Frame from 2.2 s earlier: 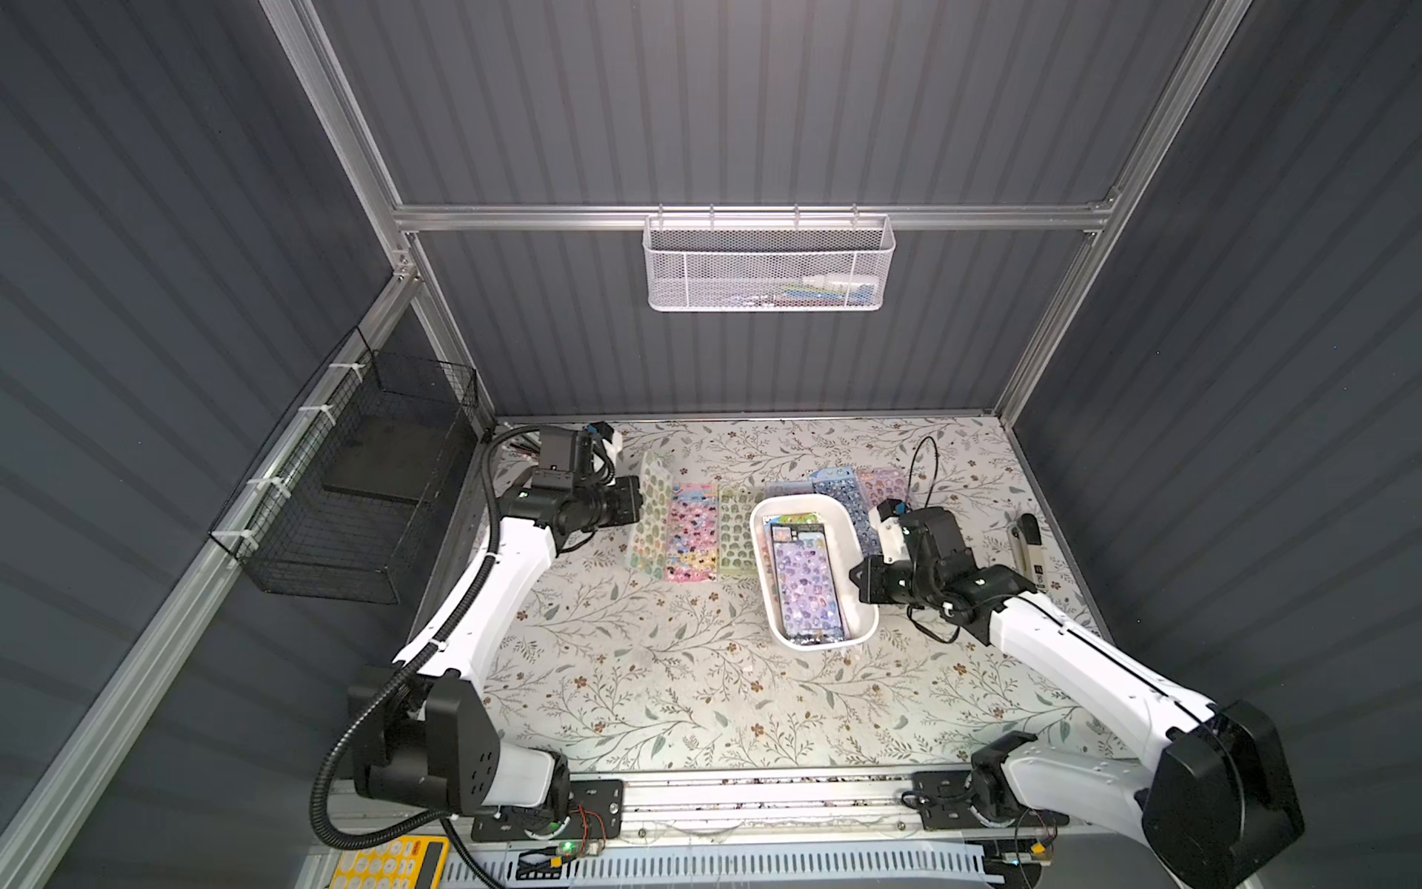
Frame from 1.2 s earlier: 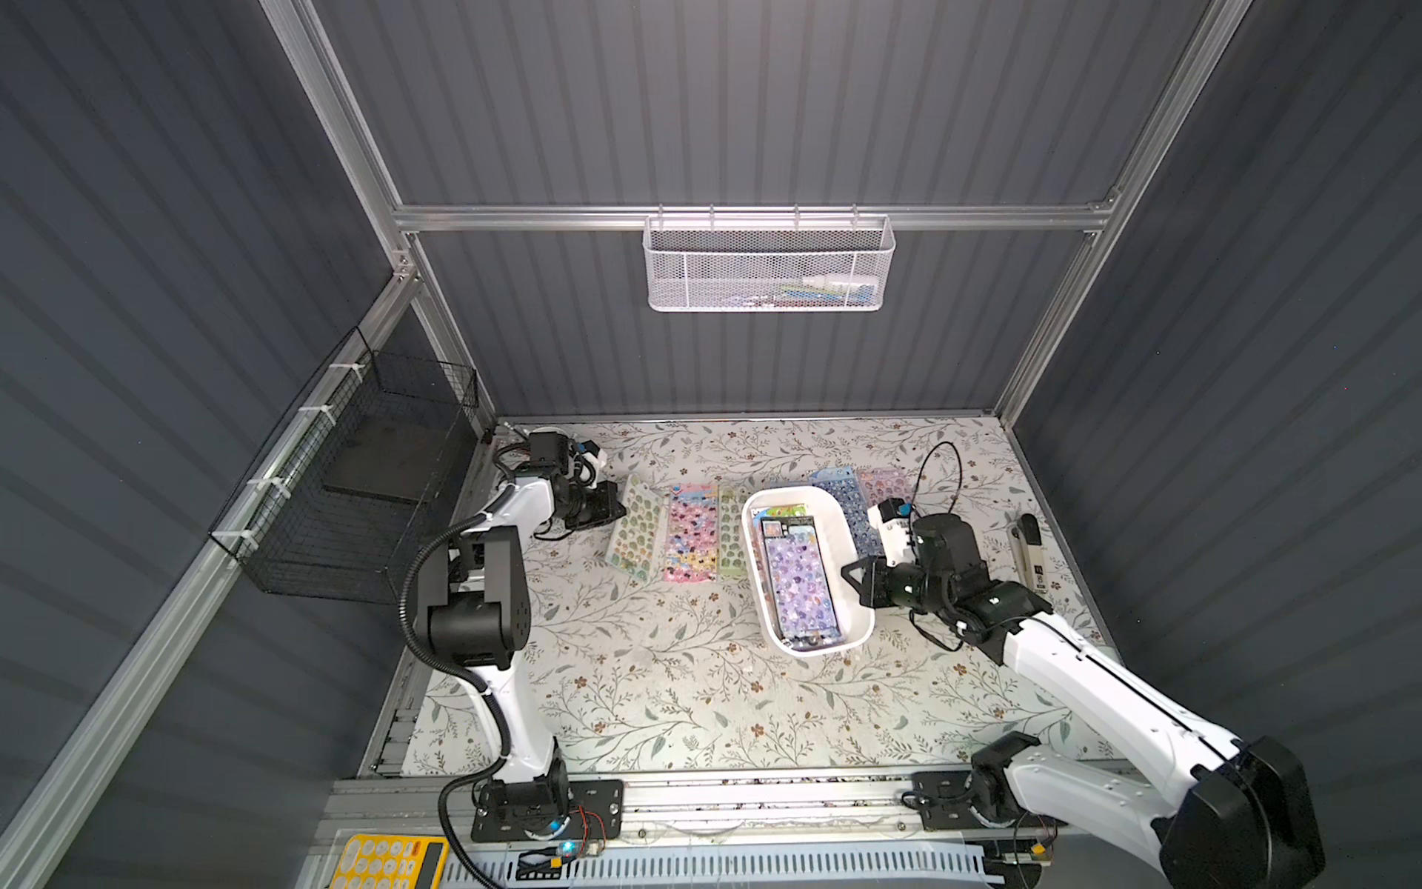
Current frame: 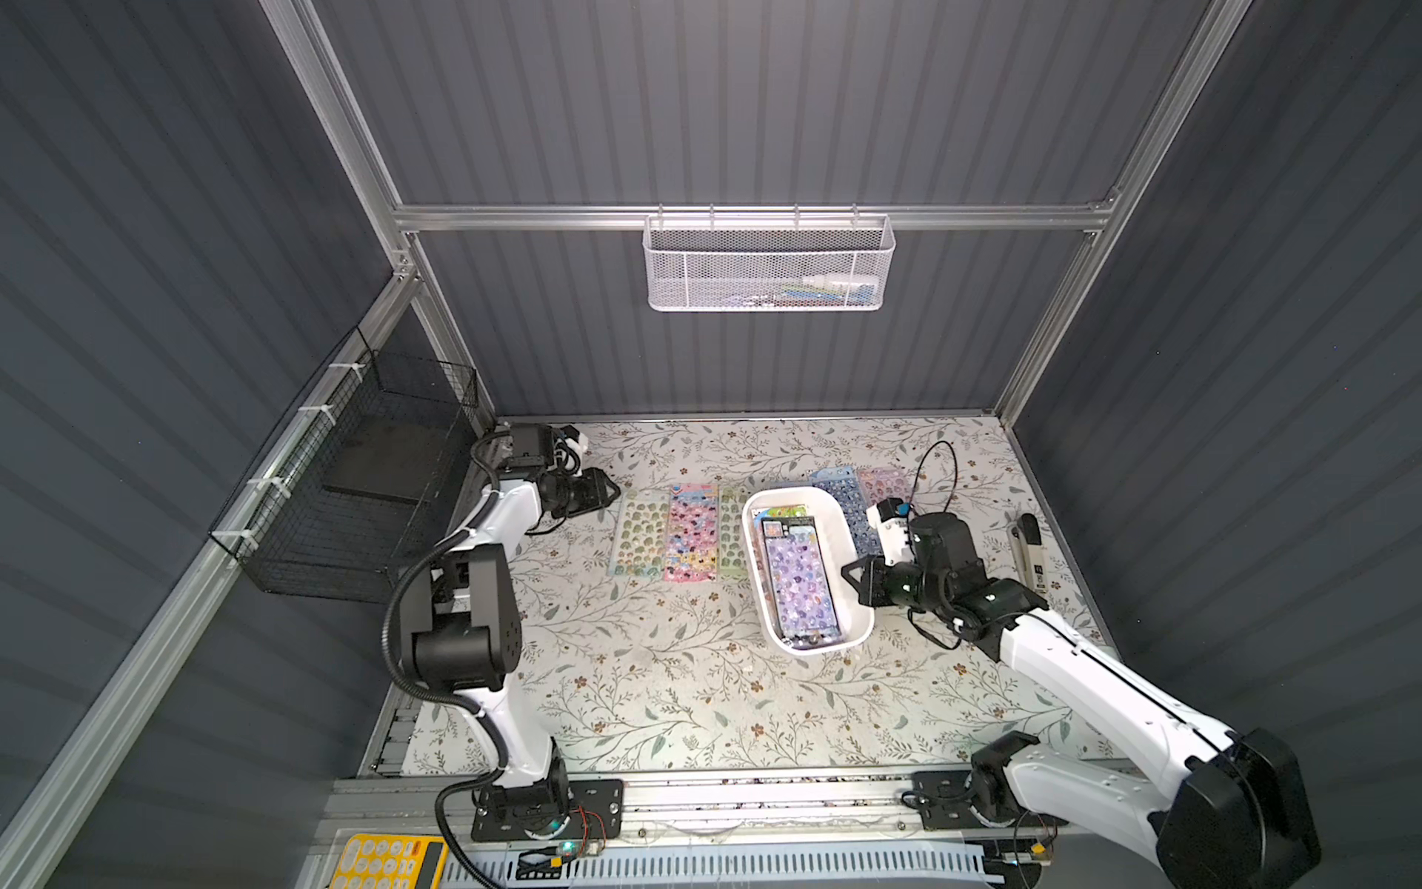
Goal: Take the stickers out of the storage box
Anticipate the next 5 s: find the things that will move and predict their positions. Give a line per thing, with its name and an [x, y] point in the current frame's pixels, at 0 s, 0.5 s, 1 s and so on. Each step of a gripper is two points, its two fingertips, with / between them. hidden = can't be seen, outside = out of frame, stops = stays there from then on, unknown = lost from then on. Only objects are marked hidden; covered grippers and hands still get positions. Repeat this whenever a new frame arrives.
white plastic storage box: [807, 569] [823, 562] [834, 559] [843, 558] [846, 557] [842, 561] [843, 566] [847, 575] [846, 591] [843, 615] [839, 619]
purple sticker sheet with black border: [800, 580] [818, 573] [830, 570] [840, 569] [843, 568] [840, 572] [840, 573] [840, 578] [838, 596] [836, 622] [832, 625]
yellow multicolored sticker sheet: [798, 569] [816, 564] [829, 562] [840, 562] [843, 561] [840, 565] hidden hidden hidden hidden hidden
robot's left gripper: [601, 496]/[618, 490] [633, 443]/[650, 440] [745, 497]/[763, 500] [808, 543]/[830, 551] [812, 543]/[838, 552] [810, 540]/[843, 549] [811, 540]/[845, 550] [809, 540]/[843, 549] [823, 556]/[857, 567] [809, 581]/[842, 592] [805, 578]/[840, 588]
robot's right gripper: [843, 568]/[845, 568] [862, 563]/[865, 563] [879, 559]/[883, 560] [885, 560]/[890, 560] [885, 558]/[890, 558] [882, 562]/[886, 562] [883, 563]/[887, 564] [884, 563]/[888, 564] [884, 589]/[886, 589] [875, 614]/[889, 618] [869, 613]/[883, 615]

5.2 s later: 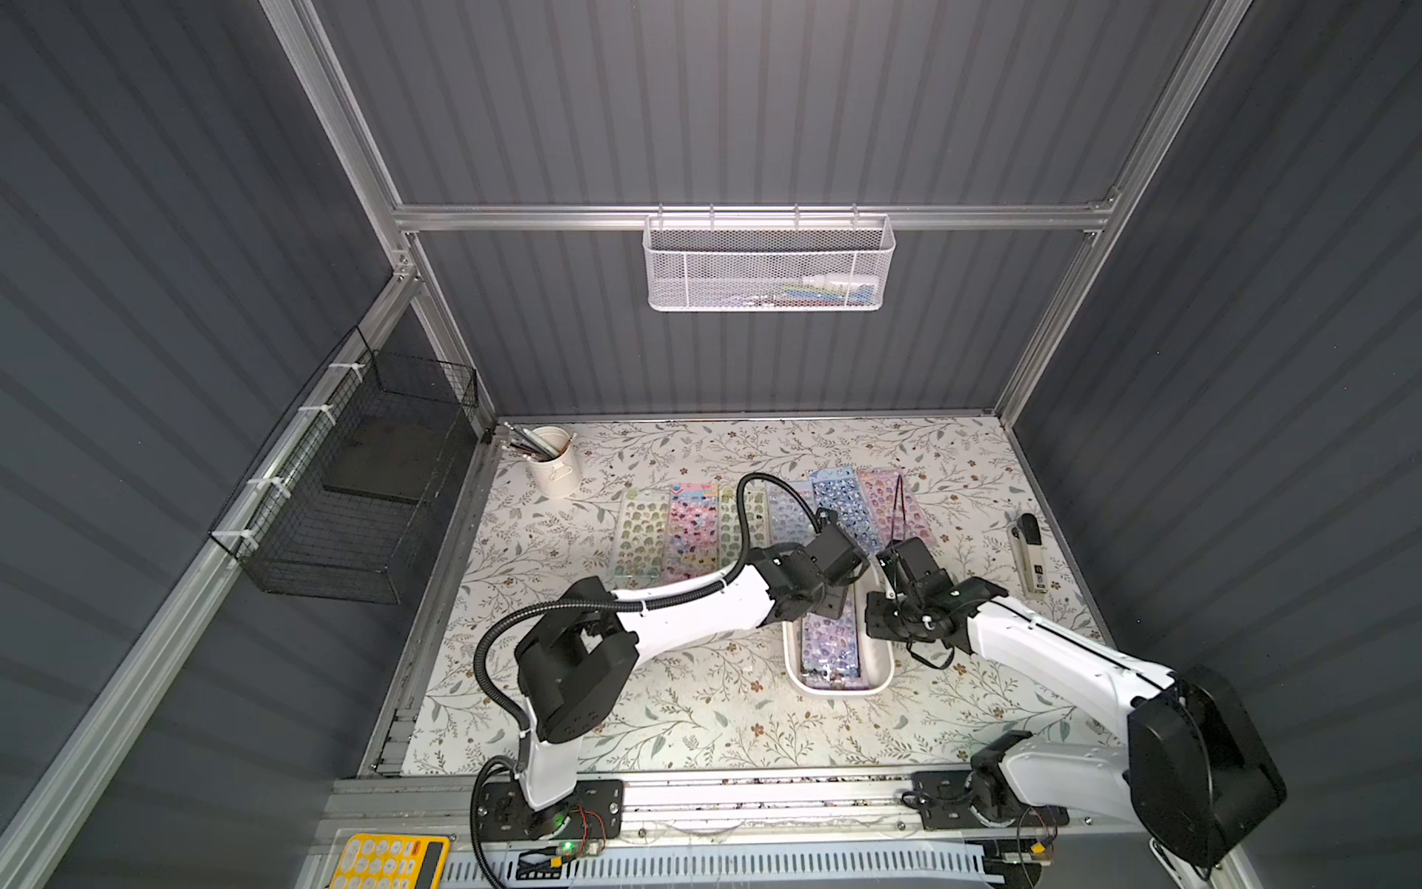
white plastic storage box: [838, 620] [844, 606] [855, 593] [858, 589] [859, 590] [860, 591] [859, 590] [857, 589] stops
purple sticker sheet with black border: [831, 627] [837, 613] [850, 601] [857, 598] [863, 599] [870, 600] [873, 600] [875, 600] [873, 600] [871, 594] [858, 562]
robot's left gripper: [804, 579]/[838, 590] [805, 579]/[839, 589] [820, 576]/[852, 586] [823, 580]/[858, 592] [833, 581]/[868, 593] [842, 586]/[867, 594] [847, 592]/[866, 599] [853, 596]/[870, 602] [852, 593]/[857, 595] [855, 588]/[855, 588] [842, 555]/[843, 555]
robot's right gripper: [869, 615]/[877, 616] [877, 606]/[880, 606] [900, 584]/[903, 584] [902, 587]/[904, 587] [903, 585]/[906, 586] [903, 585]/[906, 585] [901, 586]/[903, 586] [897, 583]/[900, 584] stops

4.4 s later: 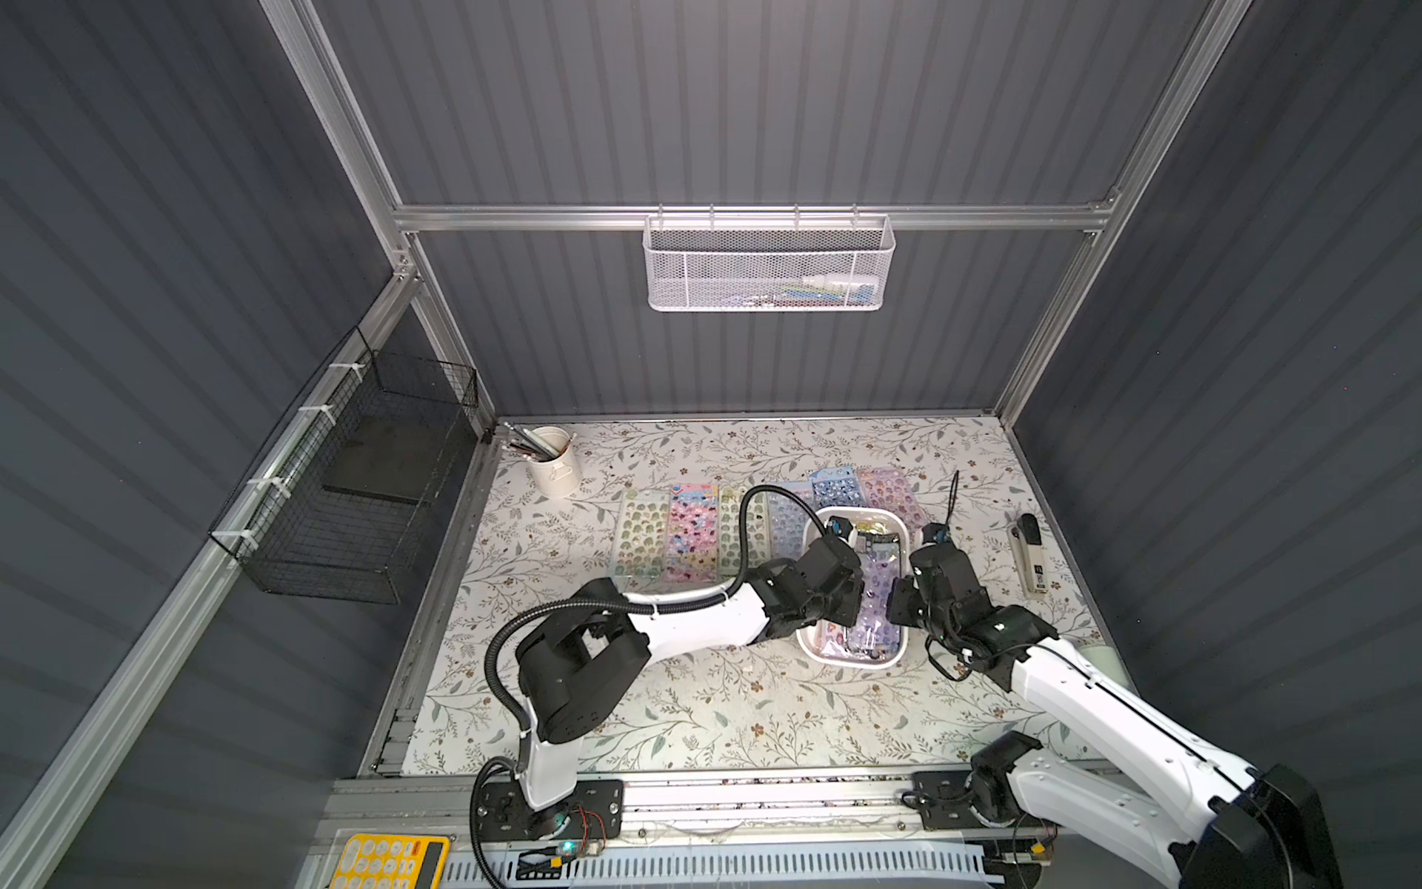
white plastic storage box: [855, 589] [850, 583] [838, 582] [825, 581] stops
purple sticker sheet with black border: [873, 600] [860, 569] [810, 537] [709, 576] [648, 610] [638, 623] [634, 631] stops
pink sticker sheet: [851, 598] [845, 590] [834, 589] [818, 589] stops
yellow multicolored sticker sheet: [853, 587] [848, 581] [834, 580] [818, 579] stops
robot's left gripper: [854, 592]/[854, 592] [850, 563]/[850, 563] [796, 527]/[796, 527] [693, 550]/[693, 550] [627, 595]/[627, 595] [624, 600]/[624, 600] [612, 613]/[612, 613] [602, 625]/[602, 625] [583, 621]/[601, 622] [613, 595]/[630, 593] [630, 617]/[645, 615]
robot's right gripper: [896, 584]/[899, 584] [893, 577]/[895, 577] [879, 576]/[881, 577] [863, 575]/[865, 575] stops

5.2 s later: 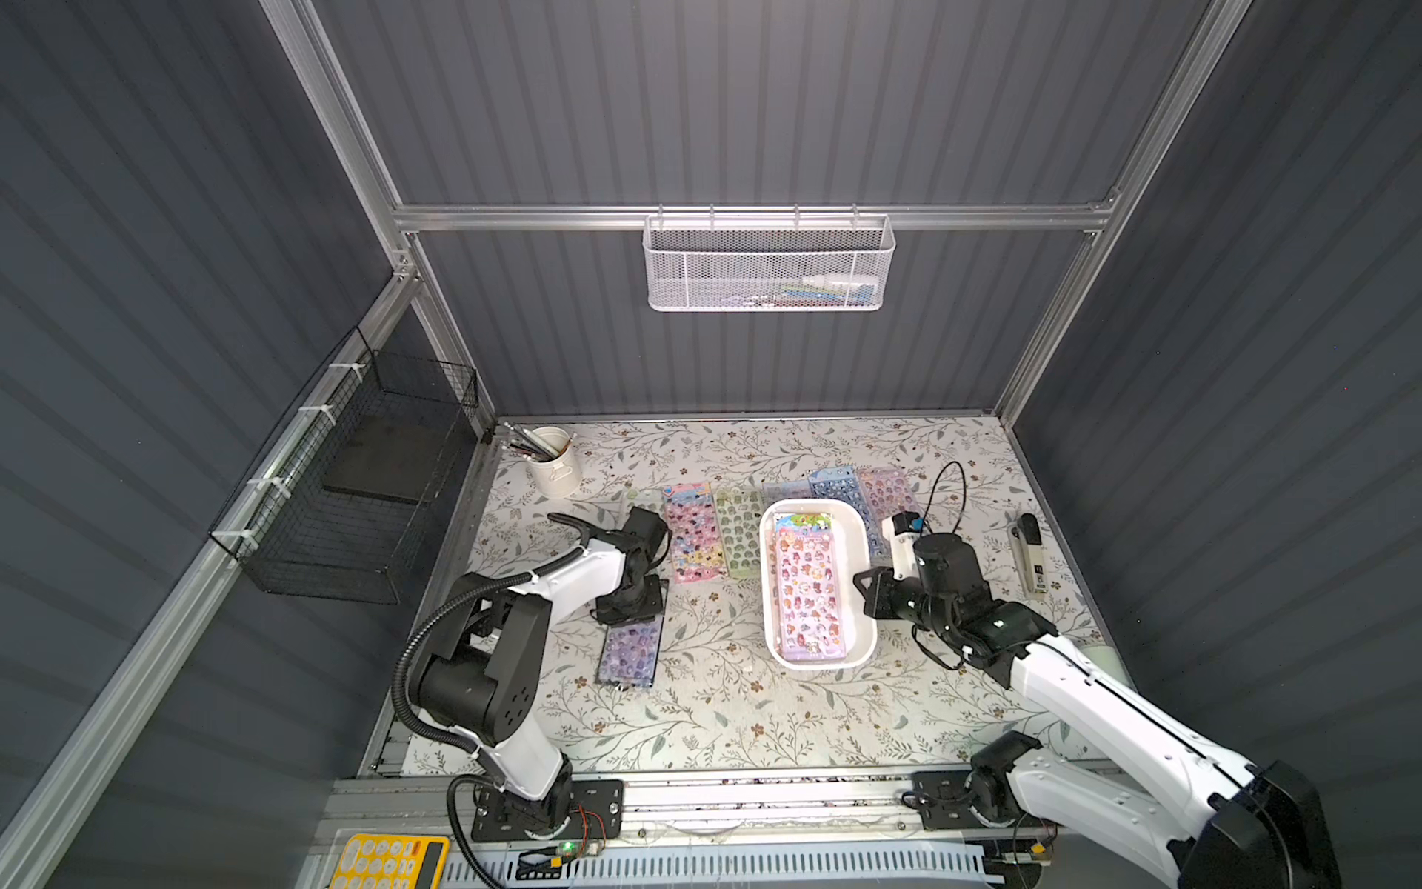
white plastic storage box: [818, 585] [818, 585] [816, 585] [813, 578] [811, 573] [809, 572] [795, 571] [769, 564] [756, 556] [742, 548] [734, 545]
pink sticker sheet: [809, 593] [809, 593] [809, 593] [807, 587] [807, 582] [806, 582] [792, 582] [762, 573] [748, 566] [734, 559] [725, 556]
yellow multicolored sticker sheet: [809, 580] [809, 580] [809, 580] [805, 576] [807, 573] [806, 572] [792, 570] [764, 562] [750, 554] [736, 546] [727, 542]
robot's left gripper: [628, 621]/[643, 618] [617, 630]/[631, 628] [617, 591]/[635, 588] [706, 549]/[726, 549] [750, 552]/[768, 553] [755, 554]/[764, 555] [751, 553]/[753, 553] [710, 531]/[712, 531] [689, 530]/[691, 530] stops
robot's right gripper: [856, 576]/[858, 576] [855, 576]/[857, 576] [855, 576]/[857, 576] [850, 566]/[852, 566] [848, 561]/[851, 561] [848, 563]/[850, 563] [846, 555]/[860, 555] [802, 537]/[826, 533] [747, 553]/[775, 546] [734, 547]/[765, 540] [726, 544]/[746, 540]

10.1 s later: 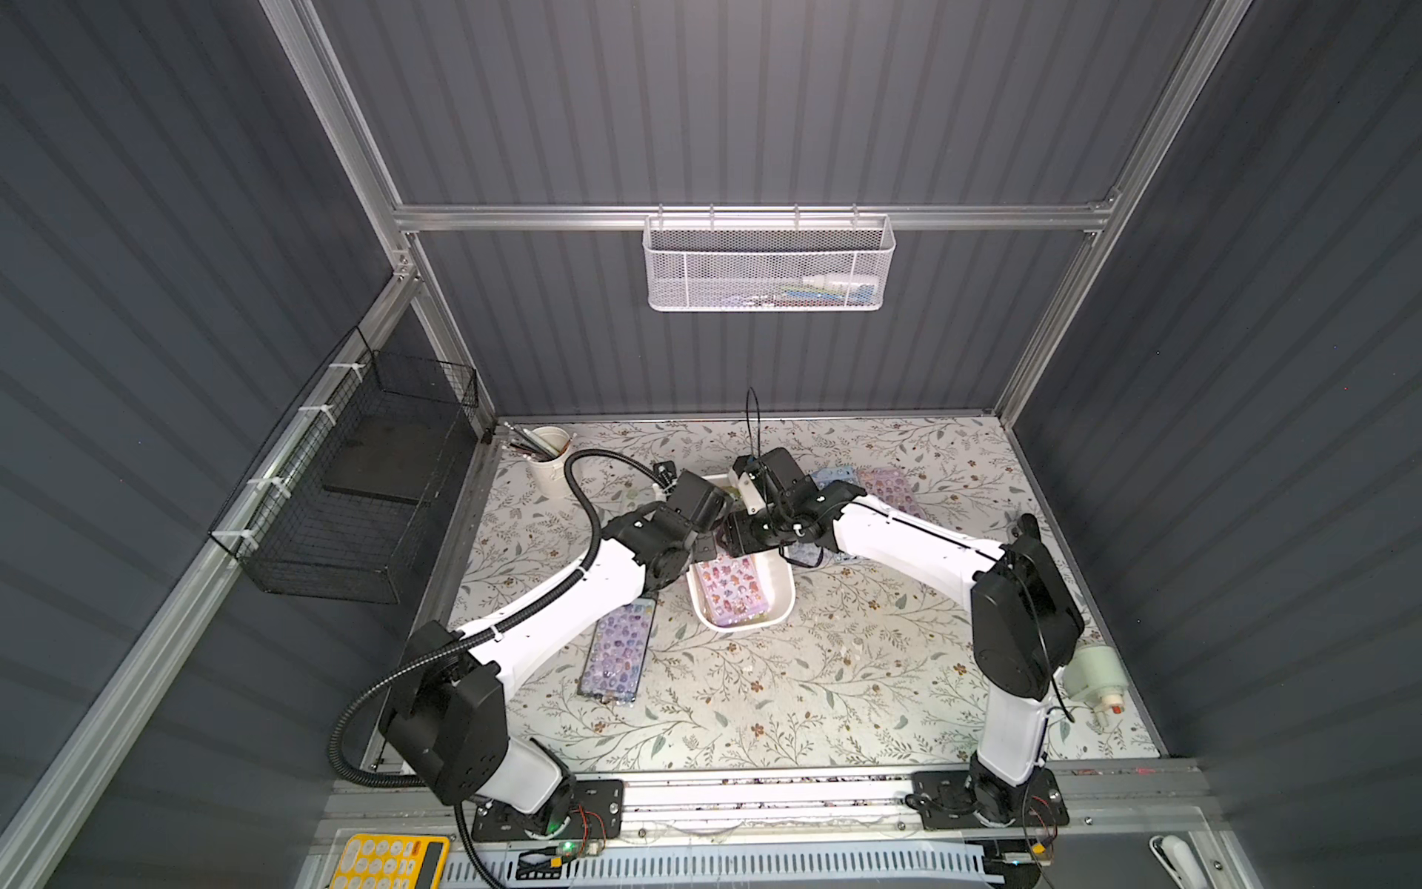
white plastic storage box: [738, 551] [738, 553] [733, 553] [733, 553] [733, 552] [732, 548] [708, 542] [651, 530] [611, 516] [620, 519] [629, 525]
pink sticker sheet: [729, 562] [729, 565] [726, 565] [717, 565] [715, 563] [726, 557] [756, 548] [788, 555] [763, 611] [710, 638] [696, 649]
yellow multicolored sticker sheet: [731, 549] [731, 551] [729, 553] [731, 553] [731, 552] [729, 550] [703, 545] [645, 532] [606, 518] [616, 521] [624, 527]
robot's left gripper: [684, 536]/[687, 536] [685, 536]/[687, 536] [681, 537]/[684, 537] [682, 537]/[684, 536] [683, 536]/[685, 536] [682, 535]/[684, 535] [666, 525]/[668, 524] [573, 532]/[575, 532] [547, 517]/[549, 516] [559, 520]/[562, 518] [573, 522]/[576, 521]
robot's right gripper: [718, 537]/[747, 529] [721, 539]/[747, 530] [724, 537]/[739, 533] [727, 545]/[735, 543] [733, 547]/[736, 546] [737, 532]/[737, 532] [767, 515]/[767, 515] [821, 526]/[821, 526] [780, 584]/[781, 584] [723, 611]/[724, 611] [715, 621]/[718, 622]

